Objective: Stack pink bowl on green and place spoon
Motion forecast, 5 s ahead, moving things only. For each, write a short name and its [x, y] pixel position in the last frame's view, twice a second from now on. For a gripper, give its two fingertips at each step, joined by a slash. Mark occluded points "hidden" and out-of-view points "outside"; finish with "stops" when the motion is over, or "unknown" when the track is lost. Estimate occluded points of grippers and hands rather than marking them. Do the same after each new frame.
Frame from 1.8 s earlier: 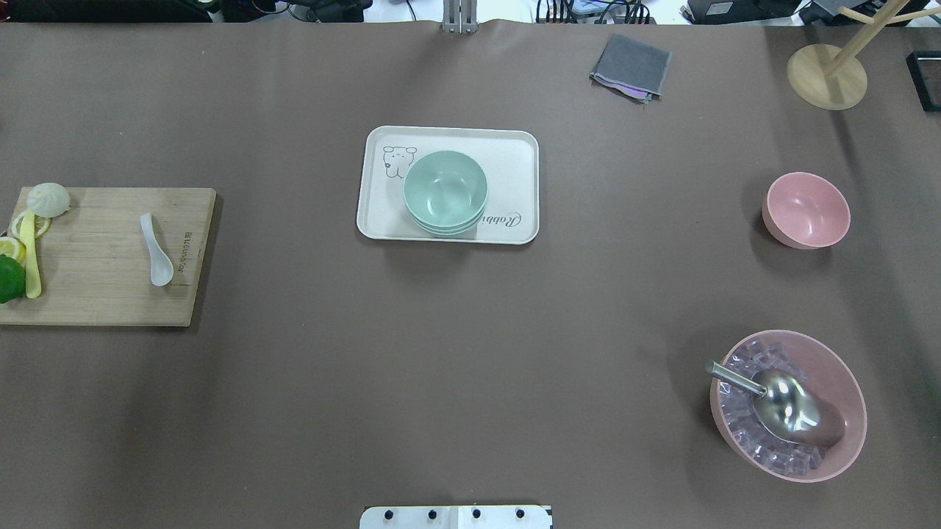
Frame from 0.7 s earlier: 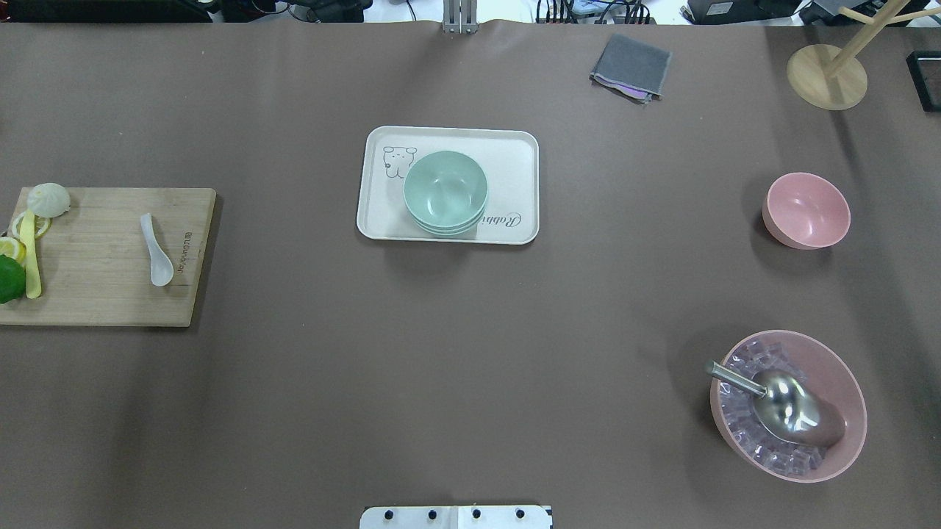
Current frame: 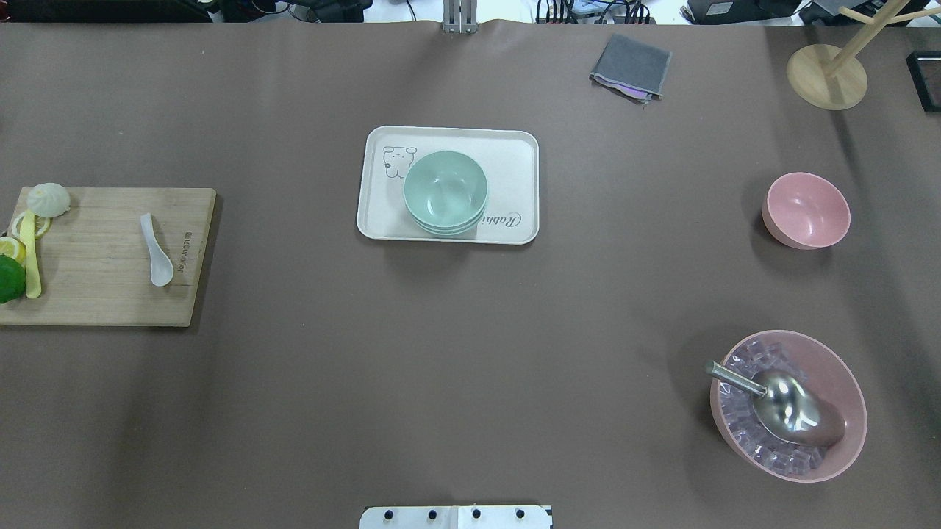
small pink bowl: [806, 210] [806, 210] [806, 210] [806, 210] [806, 210] [805, 210] [799, 212] [784, 206] [761, 190] [739, 174] [611, 127]
robot's left gripper: outside outside outside outside outside outside outside outside outside outside outside/[24, 216]
robot's right gripper: outside outside outside outside [920, 210]/outside [825, 203]/[865, 197] [810, 211]/[837, 208] [808, 203]/[833, 200] [818, 205]/[823, 204] [774, 176]/[777, 176] [647, 138]/[650, 139]

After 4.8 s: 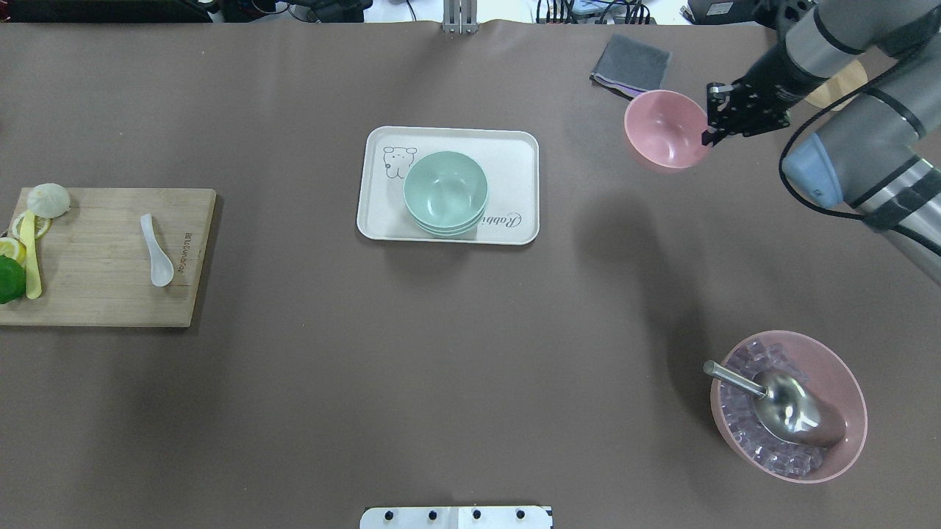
small pink bowl: [668, 129] [538, 133] [466, 154] [444, 174] [442, 182] stops
white soup spoon: [156, 253] [156, 253] [156, 253] [156, 253] [156, 253] [156, 253] [158, 253] [173, 251] [242, 214] [350, 161] [437, 158]
robot's left gripper: outside [28, 208]/[84, 197] [89, 211]/[142, 194] [95, 212]/[149, 195] [102, 217]/[155, 199] [119, 233]/[169, 216] [148, 244]/[177, 234] [165, 242]/[169, 241] [237, 201]/[240, 199] [348, 140]/[351, 138] [426, 138]/[430, 136]
robot's right gripper: [704, 143]/[706, 144] [572, 145]/[575, 146] [499, 168]/[502, 169] [485, 186]/[488, 187] [478, 196]/[483, 197] [456, 180]/[499, 195] [459, 169]/[513, 188] [459, 166]/[513, 186] [539, 148]/[592, 167] [675, 136]/[727, 149] [728, 145]/[779, 154]

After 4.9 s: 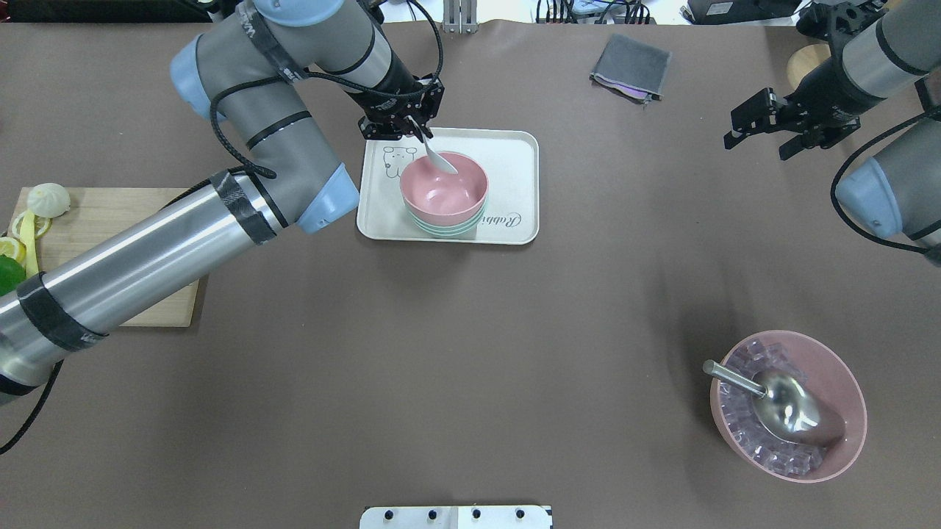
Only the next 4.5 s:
white soup spoon: [435, 154] [447, 174] stops
robot's left gripper: [420, 135]/[423, 133] [423, 152]/[438, 143] [266, 139]/[315, 112] [46, 155]/[97, 153] outside outside outside outside outside outside
robot's right gripper: [725, 144]/[776, 154] [732, 143]/[783, 152] [773, 125]/[825, 134] [883, 123]/[938, 118] outside outside outside stops

